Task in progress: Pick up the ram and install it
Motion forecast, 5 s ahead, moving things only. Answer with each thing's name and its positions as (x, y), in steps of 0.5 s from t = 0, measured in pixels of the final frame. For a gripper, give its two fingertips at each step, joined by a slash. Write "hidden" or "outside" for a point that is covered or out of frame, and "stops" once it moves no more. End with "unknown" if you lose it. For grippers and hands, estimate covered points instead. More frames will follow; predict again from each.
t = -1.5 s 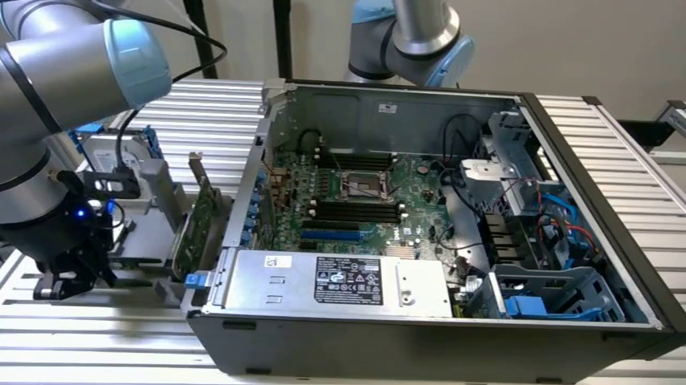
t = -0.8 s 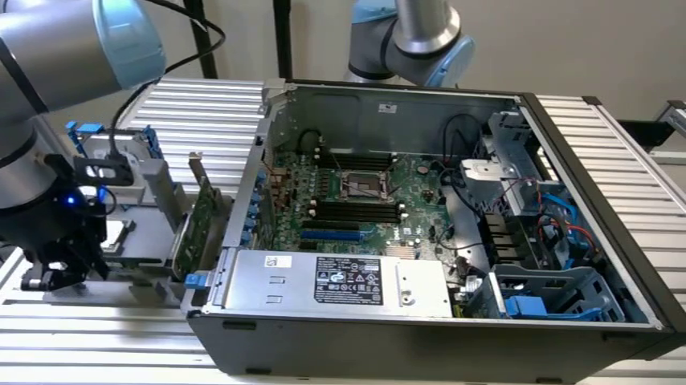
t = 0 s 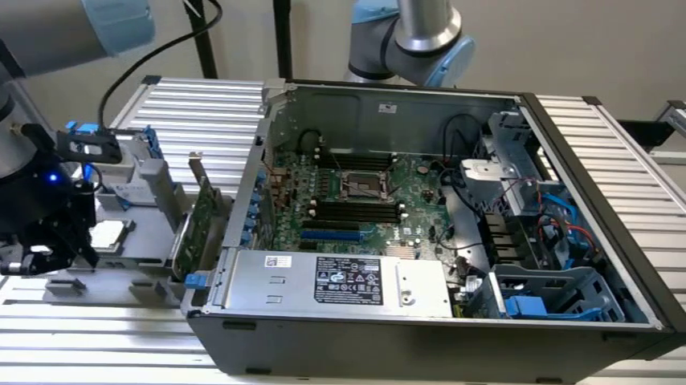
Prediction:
green RAM stick: (81, 262) (82, 251) (83, 241) (89, 230) (96, 219) (104, 209) (120, 203) (137, 197) (153, 190) (169, 184) (191, 182)
gripper: (86, 261)/(86, 261) (83, 250)/(83, 250) (87, 238)/(87, 238) (91, 225)/(91, 225) (99, 212)/(99, 212) (111, 201)/(111, 201) (125, 193)/(125, 193) (141, 187)/(141, 187) (159, 182)/(159, 182) (179, 178)/(179, 178) (202, 176)/(202, 176)

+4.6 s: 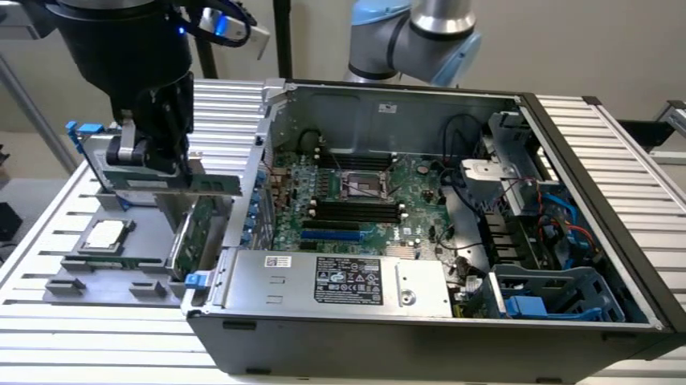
green RAM stick: (173, 183) (196, 182) (219, 181) (241, 180) (264, 179) (283, 176) (301, 172) (319, 168) (331, 164) (338, 158) (345, 153)
gripper: (184, 178)/(184, 178) (207, 176)/(207, 176) (229, 176)/(229, 176) (252, 175)/(252, 175) (274, 174)/(274, 174) (296, 173)/(296, 173) (315, 170)/(315, 170) (328, 166)/(328, 166) (339, 162)/(339, 162) (346, 158)/(346, 158) (350, 153)/(350, 153)

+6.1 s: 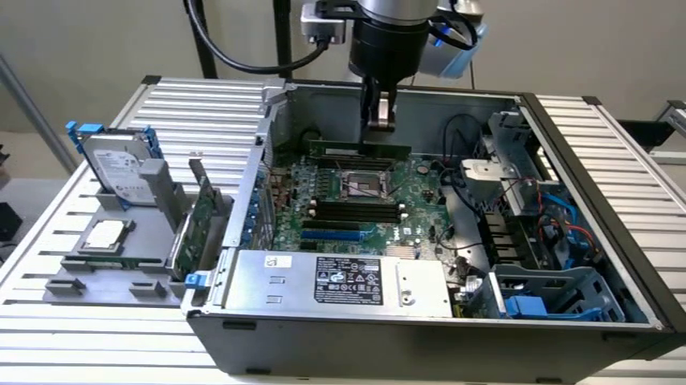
green RAM stick: (360, 151) (364, 152) (364, 152) (364, 152) (364, 153) (363, 156) (365, 161) (367, 167) (367, 171) (366, 176) (365, 180)
gripper: (365, 152)/(365, 152) (369, 153)/(369, 153) (369, 153)/(369, 153) (369, 153)/(369, 153) (369, 153)/(369, 153) (368, 158)/(368, 158) (369, 163)/(369, 163) (371, 168)/(371, 168) (371, 173)/(371, 173) (370, 177)/(370, 177) (369, 182)/(369, 182)

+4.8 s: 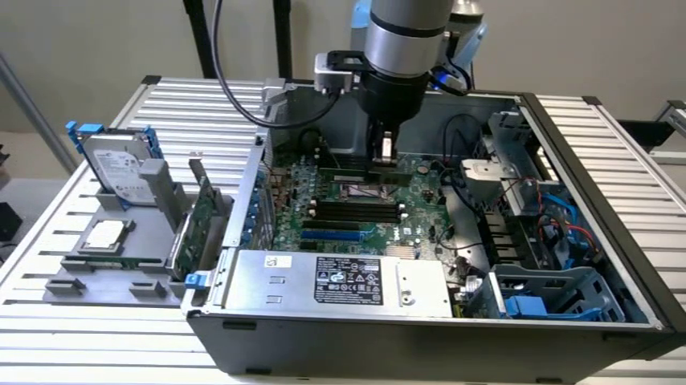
green RAM stick: (366, 179) (365, 182) (364, 186) (363, 190) (362, 193) (361, 196) (360, 200) (359, 201) stops
gripper: (370, 180)/(370, 180) (369, 184)/(369, 184) (367, 188)/(367, 188) (366, 192)/(366, 192) (365, 196)/(365, 196) (364, 199)/(364, 199) (363, 203)/(363, 203) (363, 205)/(363, 205) stops

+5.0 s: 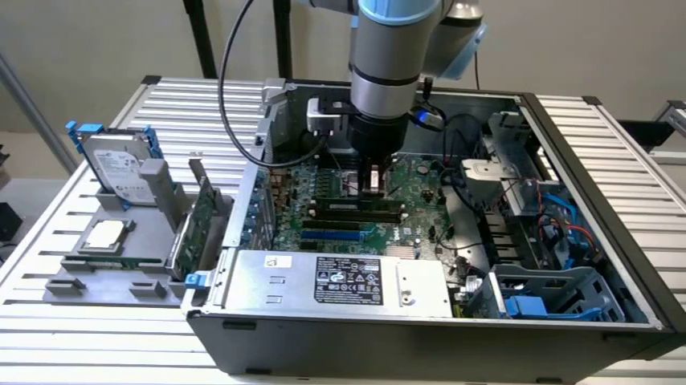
gripper: (363, 209)/(363, 209) (363, 210)/(363, 210) (362, 211)/(362, 211) (362, 211)/(362, 211) (362, 211)/(362, 211) (363, 211)/(363, 211) (363, 212)/(363, 212) (362, 212)/(362, 212) (362, 206)/(363, 218) (362, 190)/(364, 228) (363, 185)/(365, 223)

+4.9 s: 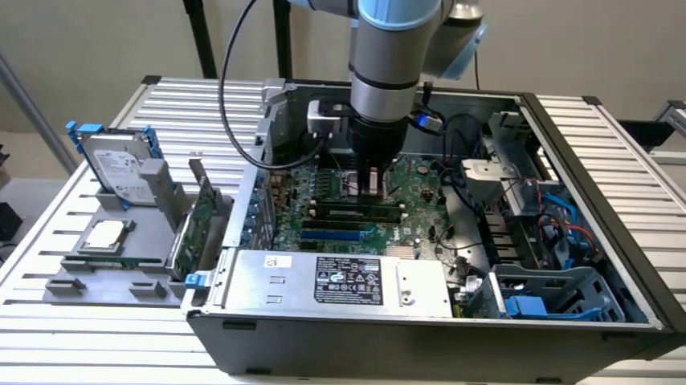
gripper: (363, 186)/(365, 225) (363, 180)/(365, 218) (363, 200)/(363, 200) (363, 200)/(363, 200) (363, 200)/(363, 200) (363, 200)/(363, 200) (362, 204)/(362, 204) (362, 206)/(362, 206) stops

